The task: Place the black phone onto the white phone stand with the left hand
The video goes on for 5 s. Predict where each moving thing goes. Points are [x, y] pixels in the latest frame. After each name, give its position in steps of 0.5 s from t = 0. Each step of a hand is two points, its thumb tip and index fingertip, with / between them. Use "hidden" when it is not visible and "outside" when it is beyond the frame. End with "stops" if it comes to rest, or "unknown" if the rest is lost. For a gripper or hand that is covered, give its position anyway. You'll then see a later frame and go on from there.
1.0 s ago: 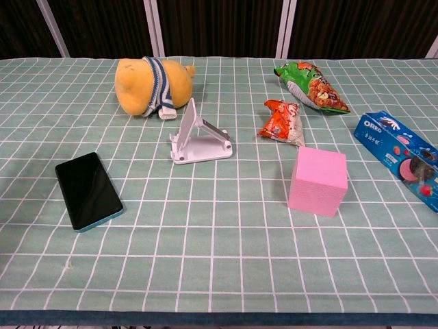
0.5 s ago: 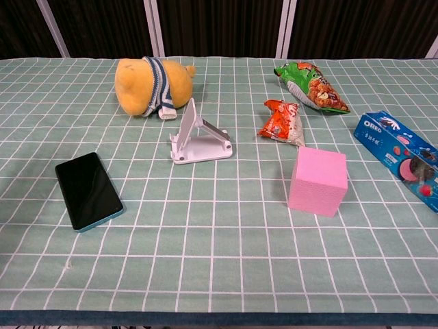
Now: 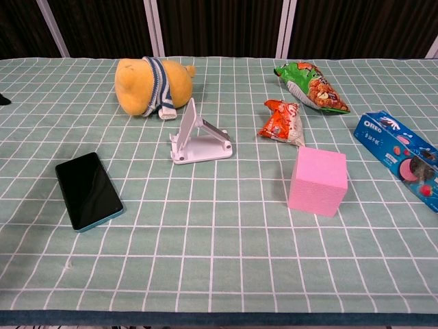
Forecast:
black phone: [89, 191] [89, 191] [89, 191] [89, 191] [89, 191] [90, 190] [92, 186] [104, 148] [146, 103] [167, 93] [180, 94]
left robot hand: [0, 161]/[11, 102] [26, 183]/[94, 125] [52, 198]/[116, 153] [62, 208]/[120, 171] [65, 210]/[118, 175] [69, 205]/[114, 178] [69, 201]/[116, 173] [83, 165]/[127, 132] [134, 128]/[153, 86] [168, 112]/[168, 78] [186, 105]/[176, 80]

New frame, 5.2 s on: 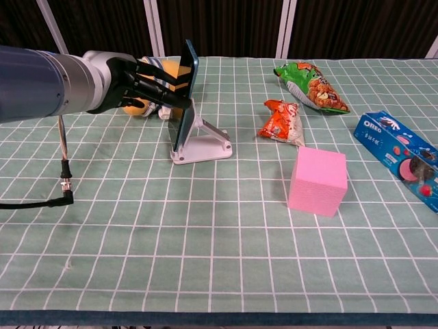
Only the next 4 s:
black phone: [183, 97] [185, 100] [186, 106] [184, 106] [184, 109] [189, 110] stops
left robot hand: [190, 104]/[178, 82] [192, 106]/[180, 86] [193, 112]/[183, 93] [190, 111]/[181, 93] [187, 114]/[178, 93] [180, 114]/[172, 87] [165, 119]/[159, 78] [112, 117]/[118, 48] outside

